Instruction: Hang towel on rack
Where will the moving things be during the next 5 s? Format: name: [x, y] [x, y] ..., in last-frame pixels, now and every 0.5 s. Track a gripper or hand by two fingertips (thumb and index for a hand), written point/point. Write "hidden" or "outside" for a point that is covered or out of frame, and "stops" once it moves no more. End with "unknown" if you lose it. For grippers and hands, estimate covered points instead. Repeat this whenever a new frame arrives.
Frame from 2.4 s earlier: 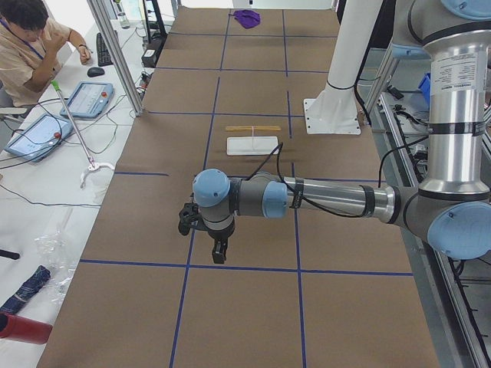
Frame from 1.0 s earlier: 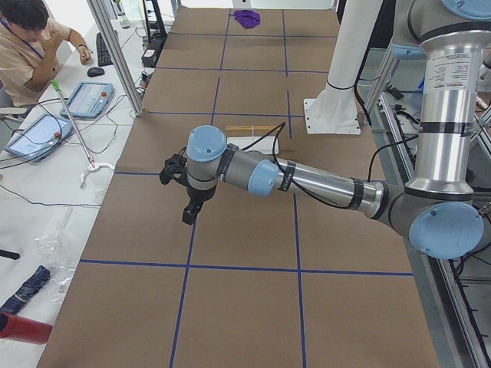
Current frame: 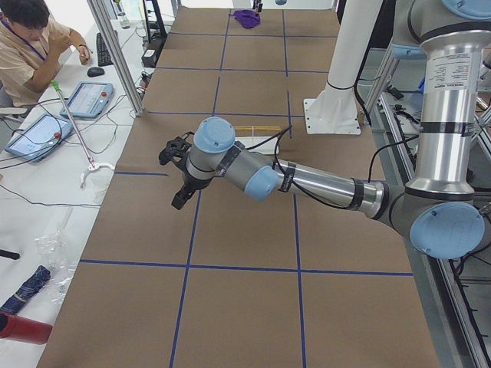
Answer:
purple towel: [246, 18] [246, 18] [246, 18] [246, 18] [246, 18] [245, 19] [240, 19] [236, 22] [233, 40] [229, 59] [228, 76]
hand on the left: [51, 33]/[55, 30] [60, 41]/[66, 40] [69, 50]/[76, 50] [77, 57]/[85, 58] [77, 57]/[84, 57] [77, 57]/[84, 57] [78, 58]/[85, 59] [79, 58]/[87, 60] [78, 58]/[86, 59] stops
robot's left gripper: [179, 205]/[197, 185] [179, 204]/[197, 184] [179, 204]/[196, 184] [179, 204]/[196, 184] [179, 203]/[196, 183] [178, 203]/[196, 183] [174, 198]/[194, 179] [170, 194]/[191, 176] [169, 181]/[188, 164] [175, 157]/[187, 136] [194, 122]/[192, 104]
robot's right gripper: [255, 19]/[253, 11] [257, 21]/[256, 15] [256, 24]/[255, 19] [257, 25]/[256, 21] [258, 24]/[257, 21] [254, 22]/[254, 22] [245, 14]/[245, 14] [231, 4]/[231, 4] [221, 13]/[221, 13] [215, 38]/[215, 38] [225, 58]/[225, 58]

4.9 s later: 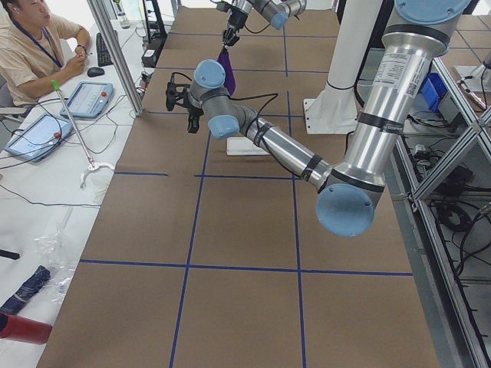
purple towel: [226, 74] [234, 83] [240, 89] [241, 89] [240, 89] [240, 89] [239, 92] [237, 105] [239, 116] [242, 126] [242, 127]
hand on the left: [77, 57]/[84, 57] [77, 57]/[84, 58] [77, 57]/[84, 58] [76, 53]/[84, 54] [65, 43]/[72, 41] [54, 32]/[60, 28] [47, 24]/[51, 18] [49, 24]/[53, 16] [50, 25]/[56, 18] stops
robot's left gripper: [190, 129]/[191, 109] [208, 101]/[201, 89] [224, 93]/[217, 83] [232, 94]/[226, 84] [230, 92]/[229, 90] [230, 92]/[230, 91] [231, 90]/[231, 90] [231, 92]/[231, 92] [236, 106]/[236, 106] [239, 128]/[239, 128] [239, 136]/[239, 135]
robot's right gripper: [222, 55]/[222, 55] [234, 63]/[234, 63] [237, 61]/[237, 61] [237, 59]/[237, 59] [237, 58]/[237, 58] [236, 58]/[236, 58] [237, 60]/[236, 60] [244, 63]/[236, 58] [234, 53]/[228, 45] [233, 41]/[227, 32] [235, 30]/[228, 21]

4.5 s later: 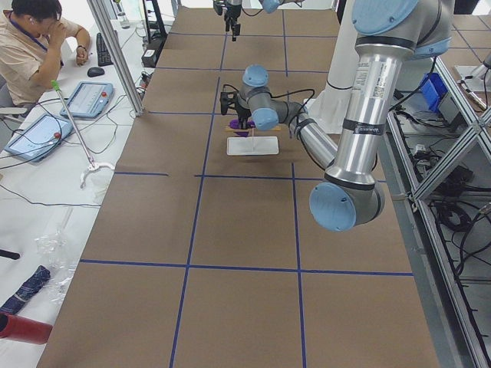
robot's left gripper: [239, 127]/[239, 126] [239, 136]/[239, 135] [234, 142]/[234, 139] [227, 153]/[231, 138] [209, 181]/[216, 162] [193, 237]/[204, 214] [213, 284]/[220, 255] [217, 284]/[223, 255] [214, 280]/[221, 251] stops
robot's right gripper: [233, 42]/[227, 33] [235, 30]/[228, 22] [237, 26]/[232, 18] [240, 17]/[234, 9] [242, 8]/[240, 1] stops

